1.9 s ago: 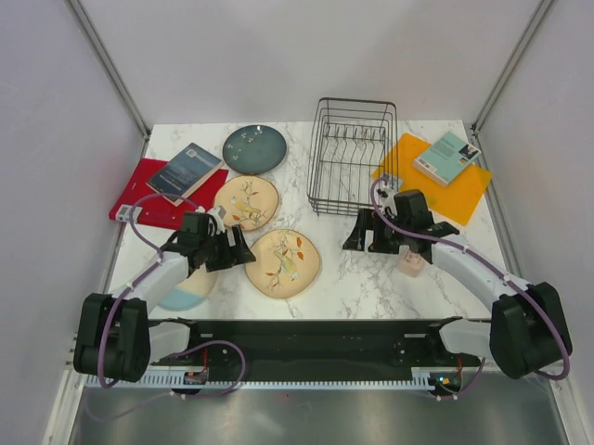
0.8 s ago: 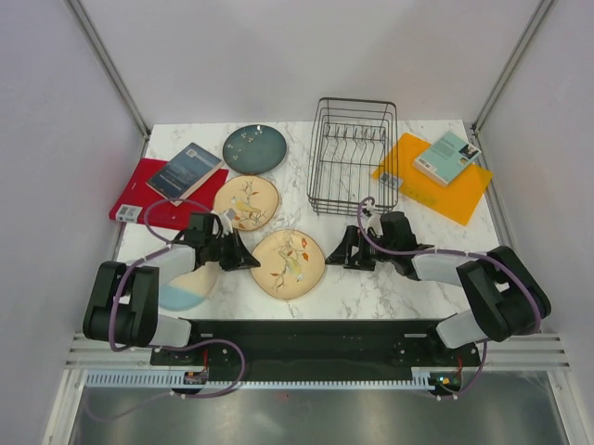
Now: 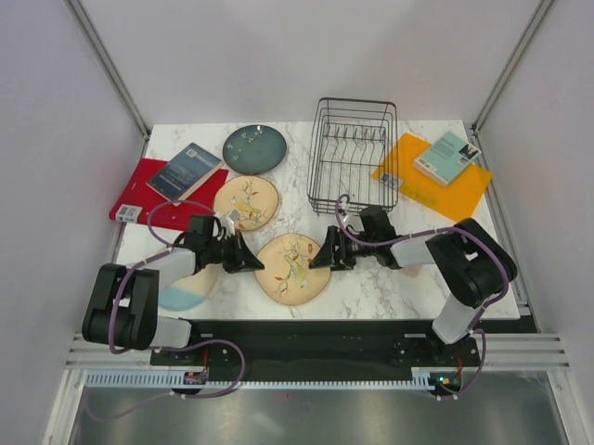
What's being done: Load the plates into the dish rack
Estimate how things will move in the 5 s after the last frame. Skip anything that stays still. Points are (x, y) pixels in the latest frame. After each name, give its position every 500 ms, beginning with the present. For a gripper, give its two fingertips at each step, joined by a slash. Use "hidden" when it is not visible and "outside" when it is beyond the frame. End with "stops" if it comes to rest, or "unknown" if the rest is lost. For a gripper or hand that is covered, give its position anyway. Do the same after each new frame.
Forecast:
tan plate with bird pattern: (292, 269) (292, 270) (291, 267) (293, 267) (316, 203) (358, 131) (391, 113) (387, 130) hidden hidden hidden
robot's left gripper: (263, 266)/(263, 266) (264, 269)/(264, 269) (264, 265)/(264, 265) (259, 265)/(271, 261) (234, 201)/(251, 205) (234, 204)/(251, 205) (236, 211)/(252, 211) (236, 215)/(252, 215) (252, 208)/(270, 207) (275, 180)/(292, 178) (230, 185)/(250, 180)
robot's right gripper: (310, 267)/(322, 269) (312, 268)/(320, 270) (312, 265)/(317, 266) (317, 262)/(317, 262) (332, 214)/(332, 214) (389, 126)/(389, 126) (418, 118)/(418, 118) (407, 123)/(407, 123) (396, 125)/(396, 125) (385, 130)/(397, 130) (384, 128)/(400, 128)

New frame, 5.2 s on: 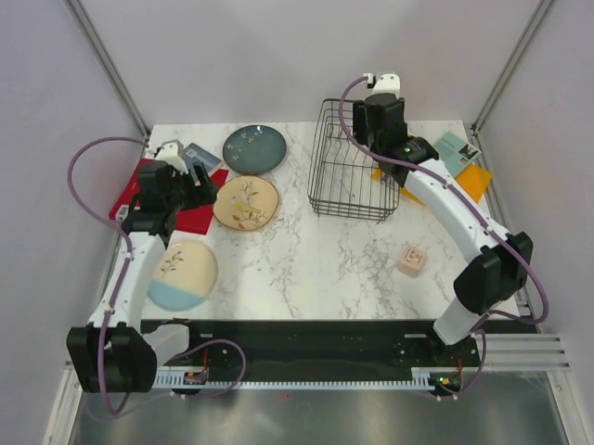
cream and light blue plate: (181, 275) (181, 275) (182, 275) (182, 275) (186, 274) (188, 276) (191, 276) (202, 274) (241, 244) (306, 150) hidden
robot's left gripper: (190, 191)/(214, 187) (130, 251)/(153, 244) (148, 279)/(168, 275) (139, 281)/(161, 277) (147, 282)/(160, 280) (155, 275)/(155, 275) (156, 275)/(156, 275) (165, 281)/(167, 281) (146, 254)/(164, 255) (204, 213)/(221, 224) (223, 215)/(238, 225)
robot's right gripper: (363, 126)/(387, 125) (268, 234)/(278, 226) (245, 264)/(256, 258) (237, 267)/(249, 261) (227, 263)/(239, 260) (217, 277)/(228, 277) (211, 271)/(224, 277) (217, 270)/(219, 271) (256, 236)/(259, 236) (314, 126)/(318, 126) (373, 101)/(378, 101)

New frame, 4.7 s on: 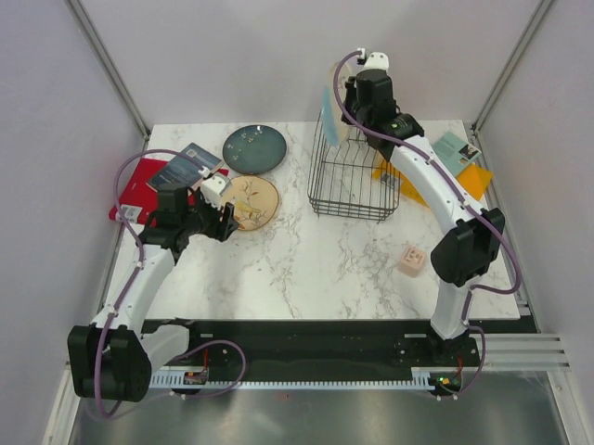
cream and light blue plate: (337, 105) hidden hidden hidden hidden hidden (377, 133) stops
tan plate with bird pattern: (246, 203) (246, 203) (246, 203) (246, 203) (246, 203) (246, 203) (246, 203) (246, 203) (254, 205) (261, 238) (269, 269)
robot's left gripper: (222, 213)/(238, 223) (223, 221)/(239, 230) (223, 221)/(238, 230) (223, 225)/(239, 233) (223, 227)/(239, 235) (222, 232)/(239, 237) (212, 199)/(230, 199) (204, 201)/(219, 200) (225, 205)/(225, 205) (233, 235)/(233, 235) (242, 255)/(242, 255)
robot's right gripper: (346, 104)/(351, 104) (380, 107)/(385, 107) (376, 116)/(381, 116) (371, 121)/(375, 121) (371, 128)/(376, 128) (357, 107)/(372, 106) (298, 181)/(319, 173) (296, 194)/(317, 185) (302, 205)/(322, 196) (315, 253)/(332, 245) (316, 275)/(332, 278)

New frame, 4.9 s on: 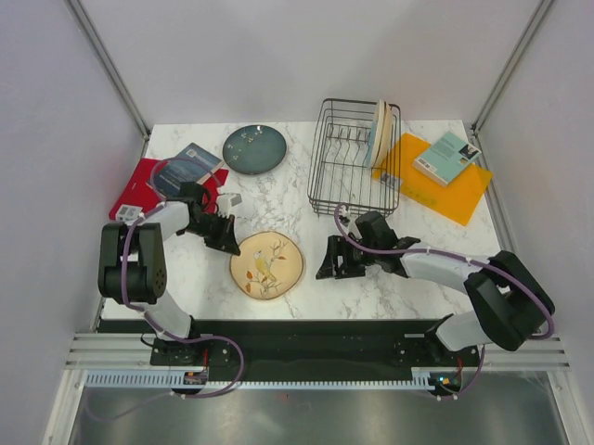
tan plate with bird pattern: (266, 265) (280, 282) (280, 281) (279, 281) (279, 271) (286, 213) (306, 135) (336, 122) (365, 109) (369, 113) (366, 116)
robot's left gripper: (239, 253)/(239, 253) (255, 262)/(255, 262) (257, 261)/(257, 261) (261, 260)/(261, 260) (259, 257)/(265, 258) (229, 200)/(245, 209) (230, 203)/(246, 210) (232, 214)/(247, 219) (233, 216)/(247, 221) (233, 221)/(248, 226) (233, 217)/(248, 221)
robot's right gripper: (317, 276)/(334, 276) (301, 266)/(315, 273) (292, 271)/(306, 277) (291, 276)/(300, 280) (299, 278)/(299, 278) (313, 221)/(313, 221) (345, 106)/(345, 106) (375, 106)/(375, 106) (377, 113)/(377, 113) (377, 119)/(377, 119) (376, 119)/(376, 119)

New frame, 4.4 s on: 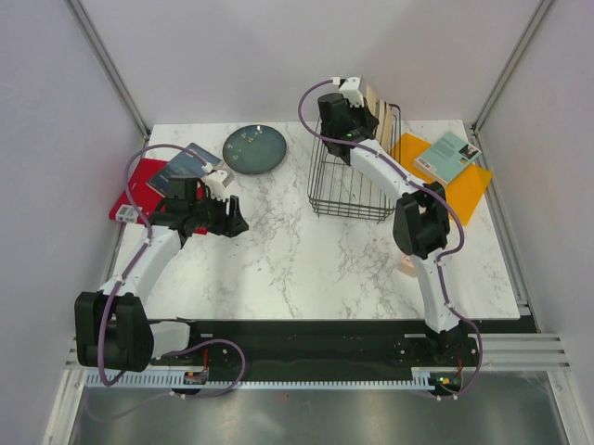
tan plate with bird pattern: (385, 135) (385, 135) (385, 135) (385, 135) (385, 135) (388, 135) (395, 136) stops
cream and light blue plate: (377, 133) (375, 133) (374, 132) (372, 132) (372, 132) (375, 132) (387, 133) stops
tan plate with bird pattern: (369, 113) (366, 116) (363, 118) (361, 122) (361, 123) (360, 125) (365, 130) (370, 133) (378, 133) stops
robot's left gripper: (233, 221)/(248, 226) (233, 219)/(248, 224) (233, 215)/(248, 219) (233, 218)/(248, 222) (234, 220)/(249, 224) (235, 225)/(249, 229) (237, 223)/(251, 228) (237, 225)/(251, 229) (239, 226)/(253, 230) (244, 190)/(258, 192) (249, 142)/(249, 142)
robot's right gripper: (377, 119)/(377, 119) (376, 119)/(376, 119) (369, 124)/(369, 124) (369, 125)/(369, 125) (370, 125)/(370, 125) (368, 123)/(368, 123) (372, 127)/(372, 127) (375, 130)/(375, 130) (377, 124)/(384, 123) (355, 110)/(381, 107) (335, 168)/(360, 158)

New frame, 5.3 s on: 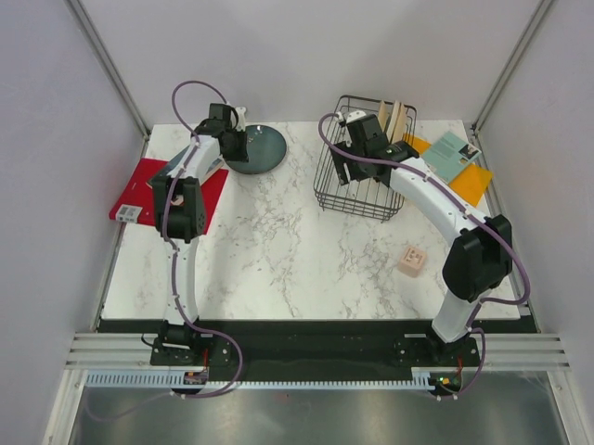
dark teal plate: (254, 149) (254, 149) (253, 151) (252, 152) (252, 152) (252, 152) (255, 151) (261, 168) (262, 188) (260, 198) (259, 201)
robot's left gripper: (248, 160)/(248, 160) (246, 168)/(249, 168) (238, 177)/(251, 174) (239, 160)/(243, 156) (230, 184)/(234, 177) (231, 176)/(234, 168) (238, 169)/(238, 169) (241, 182)/(241, 182) (240, 208)/(240, 208) (237, 213)/(237, 213) (236, 214)/(236, 214)
robot's right gripper: (343, 176)/(368, 167) (337, 187)/(361, 180) (334, 191)/(358, 184) (335, 192)/(359, 185) (332, 190)/(357, 183) (331, 188)/(357, 181) (338, 206)/(362, 192) (344, 207)/(357, 183) (346, 209)/(350, 197) (347, 199)/(347, 197) (347, 202)/(347, 201)

